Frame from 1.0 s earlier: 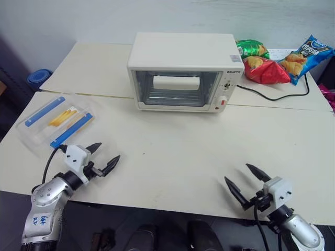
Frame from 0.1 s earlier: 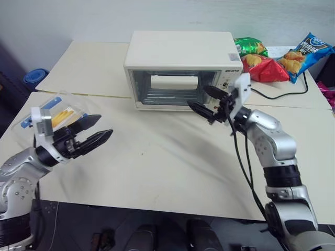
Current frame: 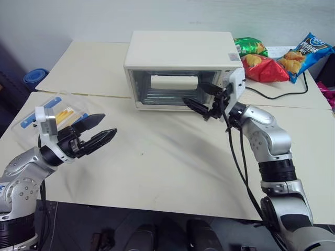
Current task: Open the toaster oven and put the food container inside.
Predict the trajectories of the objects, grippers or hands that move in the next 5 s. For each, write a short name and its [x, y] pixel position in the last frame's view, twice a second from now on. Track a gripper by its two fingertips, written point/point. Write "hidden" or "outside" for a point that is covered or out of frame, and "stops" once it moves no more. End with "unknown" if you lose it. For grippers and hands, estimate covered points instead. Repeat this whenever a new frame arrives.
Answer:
clear food container with blue clips: [52, 122] [46, 123] [45, 124] [49, 123] [46, 124] [44, 125] [43, 126] [43, 128] [43, 129] [48, 122] [72, 113]
glass toaster oven door with white handle: [173, 89] [169, 100] [167, 113] [170, 129] [167, 128] [165, 129] [164, 129] [163, 130] [165, 130] stops
left gripper: [105, 115]/[117, 129] [103, 105]/[115, 118] [124, 91]/[126, 93] [137, 125]/[138, 128] [80, 131]/[91, 133] [59, 128]/[66, 131] [38, 126]/[42, 129] [18, 125]/[20, 129] [16, 143]/[18, 146] [28, 136]/[30, 139] [44, 121]/[47, 125]
right gripper: [198, 84]/[182, 99] [185, 102]/[173, 121] [183, 122]/[175, 145] [218, 150]/[207, 169] [213, 119]/[199, 143] [203, 121]/[191, 146] [194, 123]/[183, 150] [188, 125]/[178, 152] [186, 126]/[177, 153] [189, 128]/[179, 154] [196, 133]/[186, 159]

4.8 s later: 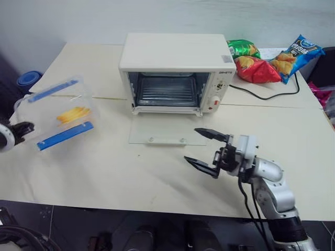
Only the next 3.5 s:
clear food container with blue clips: [57, 112] [95, 115] [133, 117] [162, 118] [166, 101] [158, 89] [155, 88] [158, 88]
glass toaster oven door with white handle: [167, 130] [165, 130] [163, 130] [165, 129] [166, 129] [160, 129] [158, 126] [160, 120]
left gripper: [32, 124]/[34, 128] [62, 117]/[66, 121] [91, 109]/[98, 115] [126, 122]/[130, 127] [145, 120]/[146, 123] [139, 112]/[142, 116] [125, 117]/[130, 128] [109, 120]/[115, 142]
right gripper: [194, 129]/[184, 156] [198, 139]/[189, 162] [201, 149]/[194, 168] [192, 152]/[189, 161] [181, 125]/[181, 127] [186, 113]/[185, 116] [188, 120]/[188, 122] [187, 125]/[187, 127]

